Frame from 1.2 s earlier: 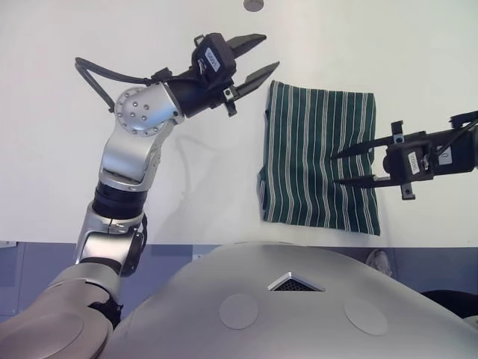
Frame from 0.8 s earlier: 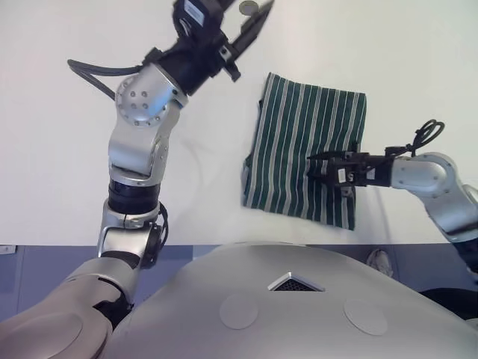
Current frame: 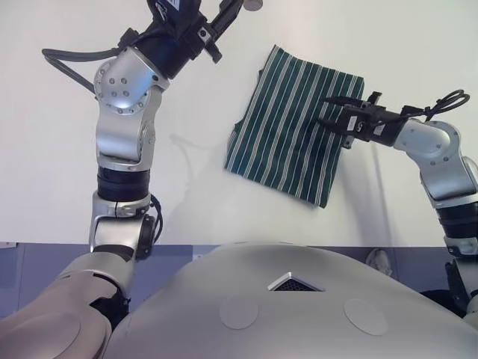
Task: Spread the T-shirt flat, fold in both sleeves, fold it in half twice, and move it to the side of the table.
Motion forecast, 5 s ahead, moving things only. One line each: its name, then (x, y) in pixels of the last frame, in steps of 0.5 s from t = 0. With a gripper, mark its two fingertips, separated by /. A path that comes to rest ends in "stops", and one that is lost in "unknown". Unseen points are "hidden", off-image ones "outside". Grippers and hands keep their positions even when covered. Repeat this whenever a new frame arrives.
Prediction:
green striped T-shirt: (296, 126) (285, 117) (271, 119) (271, 119) (271, 118) (270, 118) (270, 122) (258, 158) (247, 159) (241, 157) (236, 162)
left gripper: (229, 0)/(256, 0) (235, 0)/(261, 0) (214, 19)/(236, 51) (227, 103)/(231, 136) (238, 139)/(233, 166) (247, 143)/(240, 159) (251, 148)/(245, 155) (233, 198)/(230, 203) (221, 158)/(220, 163) (211, 151)/(210, 155) (202, 172)/(201, 173)
right gripper: (321, 99)/(317, 120) (313, 78)/(309, 96) (323, 64)/(310, 96) (330, 108)/(323, 138) (326, 134)/(325, 156) (316, 149)/(319, 157) (309, 162)/(313, 165) (308, 180)/(311, 184) (297, 163)/(298, 163) (282, 166)/(282, 163) (276, 173)/(276, 169)

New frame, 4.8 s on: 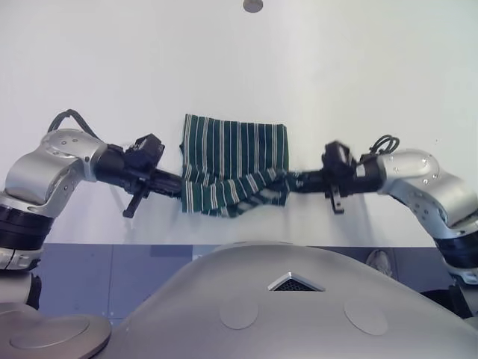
green striped T-shirt: (235, 165) (236, 157) (237, 148) (238, 140) (238, 139) (238, 139) (238, 139) (202, 92) (165, 83) (143, 78) (143, 78)
left gripper: (201, 188)/(199, 191) (204, 148)/(204, 146) (204, 123)/(200, 115) (185, 58)/(170, 48) (209, 67)/(206, 82) (223, 73)/(237, 102) (265, 108)/(273, 140) (208, 73)/(226, 91) (184, 27)/(218, 34) (177, 0)/(218, 0) (187, 0)/(226, 0)
right gripper: (274, 183)/(274, 179) (278, 158)/(279, 154) (276, 133)/(284, 124) (281, 99)/(303, 87) (293, 87)/(321, 80) (303, 82)/(333, 79) (368, 73)/(398, 82) (361, 73)/(391, 83) (363, 65)/(411, 66) (368, 50)/(428, 47) (373, 35)/(435, 34)

